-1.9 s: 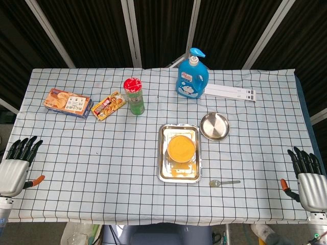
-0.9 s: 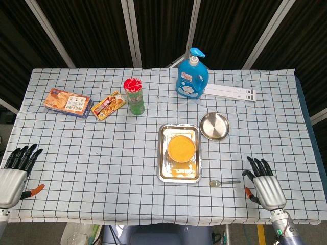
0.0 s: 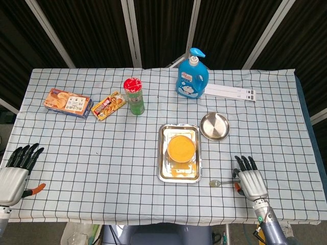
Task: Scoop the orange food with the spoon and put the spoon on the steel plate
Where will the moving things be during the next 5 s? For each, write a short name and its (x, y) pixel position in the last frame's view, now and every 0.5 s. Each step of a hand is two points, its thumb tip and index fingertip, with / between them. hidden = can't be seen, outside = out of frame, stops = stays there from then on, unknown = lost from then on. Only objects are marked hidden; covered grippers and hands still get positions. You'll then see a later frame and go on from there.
small clear spoon: (224, 183) (224, 183) (224, 183) (223, 184) (221, 168) (215, 154) (202, 149) (196, 148) stops
right robot hand: (236, 183)/(234, 177) (236, 184)/(235, 179) (236, 184)/(236, 181) (236, 185)/(236, 182) (234, 170)/(234, 167) (228, 156)/(228, 152) (215, 151)/(215, 148) (209, 150)/(209, 146) (209, 151)/(209, 144) (212, 155)/(209, 137) (223, 157)/(220, 137)

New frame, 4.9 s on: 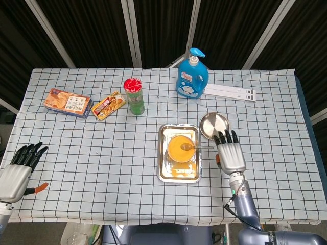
right robot hand: (217, 155)/(214, 136) (248, 165)/(247, 142) (252, 167)/(252, 142) (225, 157)/(222, 143) (209, 150)/(205, 140) (203, 150)/(200, 139) (201, 150)/(199, 141) (201, 150)/(199, 141) (201, 149)/(200, 142) stops

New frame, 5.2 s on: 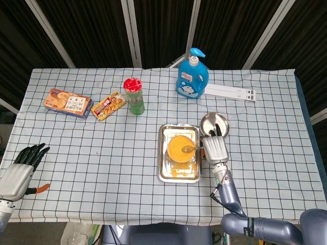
small clear spoon: (197, 149) (198, 149) (199, 148) (201, 146) (199, 144) (199, 143) (199, 144) (198, 144) (195, 147) (191, 148) (196, 145)
right robot hand: (203, 150)/(201, 144) (203, 151)/(202, 146) (204, 150)/(203, 145) (205, 148)/(202, 142) (199, 146)/(195, 141) (198, 146)/(194, 142) (199, 147)/(194, 142) (196, 148)/(191, 144) (192, 151)/(188, 148) (188, 151)/(182, 149) (194, 149)/(189, 145)

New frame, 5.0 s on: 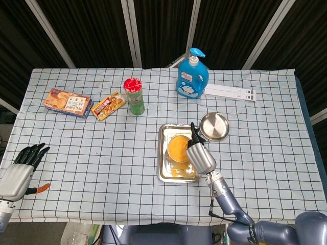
small clear spoon: (196, 145) (193, 148) (192, 148) (189, 150) (187, 151) (190, 150) (192, 147) (189, 149) (187, 148) (192, 146) (196, 146)
right robot hand: (194, 149)/(189, 145) (190, 151)/(185, 148) (189, 151)/(184, 148) (186, 153)/(181, 150) (184, 154)/(180, 151) (186, 153)/(182, 150) (189, 151)/(184, 148) (186, 152)/(181, 149) (185, 152)/(180, 149) (190, 150)/(185, 146) (194, 149)/(189, 145)

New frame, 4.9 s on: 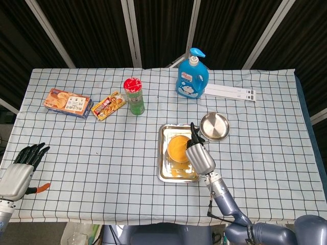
small clear spoon: (196, 145) (199, 146) (195, 150) (194, 148) (194, 147) (192, 151) (193, 149) (193, 149) (202, 142) (232, 133) (226, 132)
right robot hand: (193, 149)/(188, 145) (196, 149)/(192, 145) (192, 153)/(188, 150) (192, 151)/(187, 148) (192, 150)/(188, 147) (190, 154)/(186, 150) (191, 152)/(186, 148) (191, 153)/(186, 149) (200, 145)/(195, 140) (234, 135)/(232, 128) (227, 134)/(226, 127)

